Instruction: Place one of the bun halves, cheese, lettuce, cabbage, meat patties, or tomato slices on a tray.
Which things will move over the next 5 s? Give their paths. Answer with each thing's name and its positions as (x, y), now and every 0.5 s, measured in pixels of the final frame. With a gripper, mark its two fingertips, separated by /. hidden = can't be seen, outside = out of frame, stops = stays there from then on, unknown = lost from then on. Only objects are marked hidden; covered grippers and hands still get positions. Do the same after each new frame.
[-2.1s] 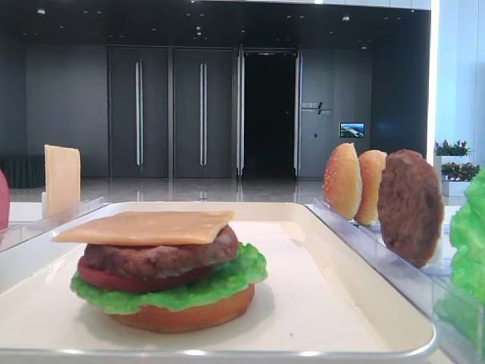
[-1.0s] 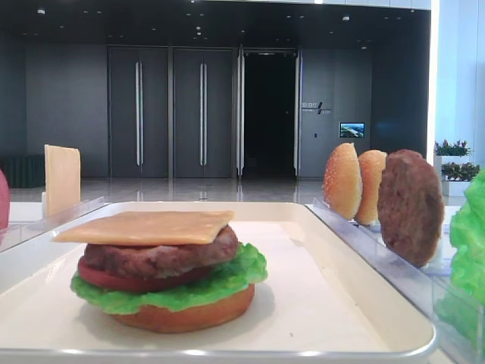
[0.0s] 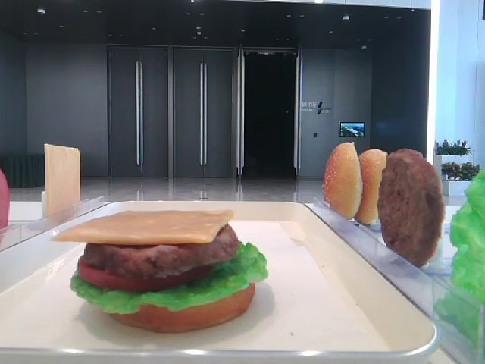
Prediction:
robot's right gripper: (483, 12)/outside (459, 14)/outside outside/(383, 7) (328, 1)/(369, 11) (313, 69)/(351, 76) (322, 101)/(359, 107) (319, 127)/(356, 132) (316, 132)/(352, 137) (315, 131)/(351, 137) (318, 150)/(354, 155) (313, 159)/(349, 165)

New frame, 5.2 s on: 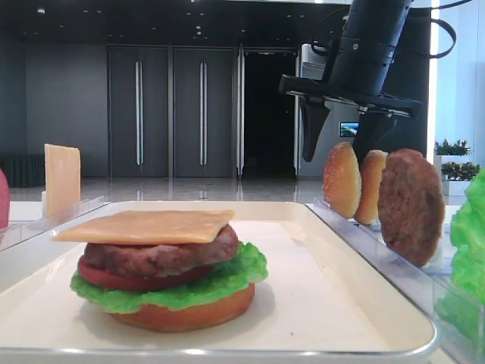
sesame top bun: (343, 181) (342, 181) (341, 180) (343, 163) (351, 134) (369, 95) (385, 59) (413, 24) (460, 3) (470, 0) hidden
robot's right gripper: (313, 160)/(348, 165) (314, 161)/(347, 166) (326, 163)/(344, 166) (327, 163)/(345, 165) (333, 91)/(351, 94) (346, 29)/(364, 33) (362, 33)/(381, 37) outside outside outside outside

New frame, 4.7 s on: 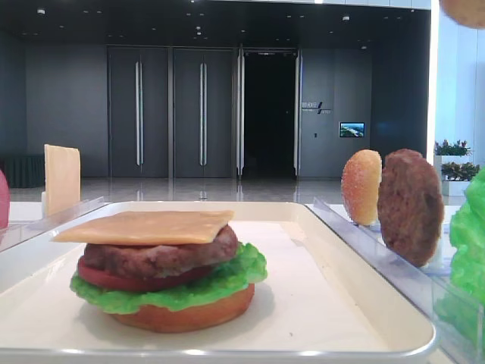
sesame top bun: (471, 0) hidden (102, 0) (176, 10) (191, 70) (182, 131) (159, 125) (146, 127) (141, 135) (149, 155) (152, 164)
robot's right gripper: outside outside outside outside (217, 27)/(237, 72) (187, 62)/(206, 99) (173, 64)/(191, 100) (166, 51)/(184, 89) (150, 74)/(166, 110) (155, 110)/(171, 143) (170, 111)/(186, 144)

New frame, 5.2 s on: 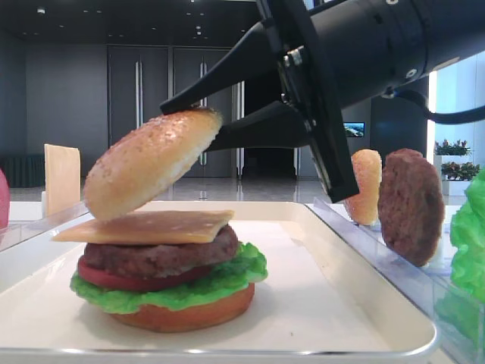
sesame top bun: (152, 164) (152, 164) (152, 171) (158, 179) (168, 187) (179, 200) stops
robot's right gripper: (170, 111)/(186, 144) (170, 111)/(186, 144) (166, 103)/(189, 151) (170, 106)/(196, 157) (171, 104)/(209, 169) (199, 84)/(240, 140) outside/(285, 35) outside outside stops

